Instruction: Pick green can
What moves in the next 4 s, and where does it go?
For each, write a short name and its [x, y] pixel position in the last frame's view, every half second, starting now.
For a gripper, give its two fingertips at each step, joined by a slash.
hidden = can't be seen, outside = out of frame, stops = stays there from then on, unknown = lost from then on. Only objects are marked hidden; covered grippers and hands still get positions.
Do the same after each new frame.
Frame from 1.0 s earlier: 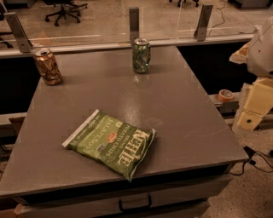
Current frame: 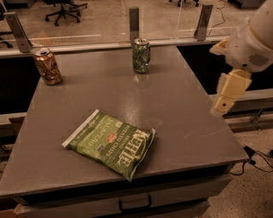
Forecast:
green soda can: [141, 56] [141, 56] [141, 56] [141, 56] [141, 56] [141, 56] [141, 56] [137, 57] [130, 57]
robot gripper: [215, 113]/[211, 51] [189, 93]/[188, 36] [180, 86]/[181, 30] [173, 85]/[178, 34] [160, 83]/[172, 38] [149, 77]/[165, 39] [138, 73]/[154, 41] [129, 68]/[141, 47] [120, 64]/[130, 49]

